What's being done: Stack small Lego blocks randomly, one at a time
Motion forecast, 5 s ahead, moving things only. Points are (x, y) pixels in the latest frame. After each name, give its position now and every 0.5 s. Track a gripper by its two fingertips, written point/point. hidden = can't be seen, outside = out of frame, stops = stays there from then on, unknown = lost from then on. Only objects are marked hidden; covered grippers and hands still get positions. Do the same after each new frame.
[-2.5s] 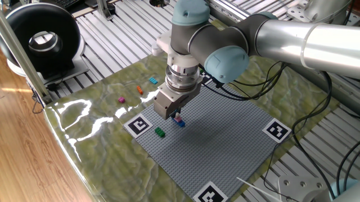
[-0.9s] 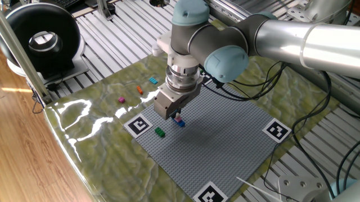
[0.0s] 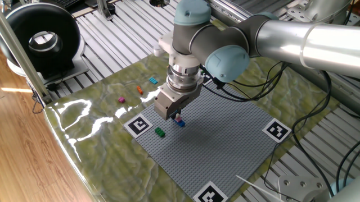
gripper: (174, 116)/(176, 115) (175, 117)/(177, 116) (168, 124)/(181, 112) (170, 122)/(183, 110) (168, 123)/(182, 111) (166, 125)/(181, 113) (165, 125)/(179, 114) stops

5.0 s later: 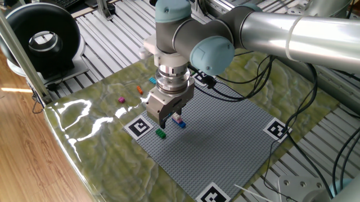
gripper: (163, 127)/(177, 115) (163, 125)/(178, 113) (162, 125)/(177, 114) (161, 126)/(176, 114) (160, 127)/(175, 115) (160, 126)/(170, 118) (158, 125)/(169, 117) (158, 121)/(169, 114) (163, 101)/(165, 100) (166, 89)/(168, 88) (168, 83)/(169, 82)

